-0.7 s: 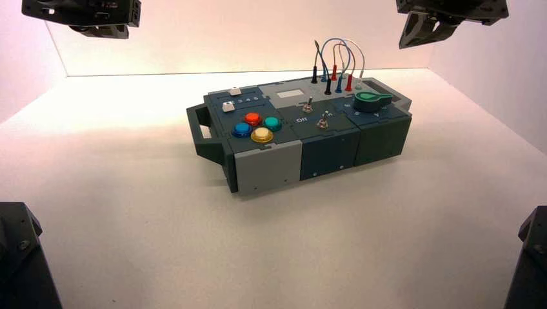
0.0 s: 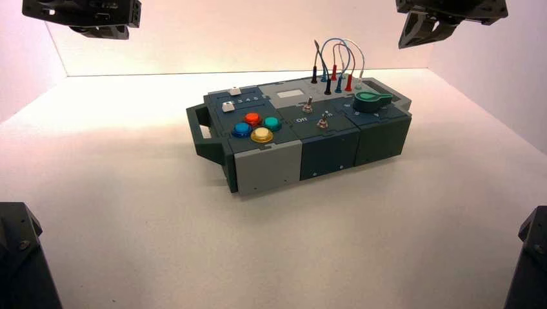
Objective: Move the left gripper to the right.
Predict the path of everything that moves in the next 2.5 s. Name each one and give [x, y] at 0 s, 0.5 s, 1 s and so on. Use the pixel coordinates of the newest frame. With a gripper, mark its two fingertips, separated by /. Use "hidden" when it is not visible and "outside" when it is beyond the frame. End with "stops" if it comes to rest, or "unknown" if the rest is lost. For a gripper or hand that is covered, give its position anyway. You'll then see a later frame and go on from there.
left gripper: [118, 38]/[127, 38] [125, 39]/[133, 39] [165, 34]/[173, 34] [244, 31]/[252, 32] [294, 37]/[301, 37] [308, 38]/[315, 38]

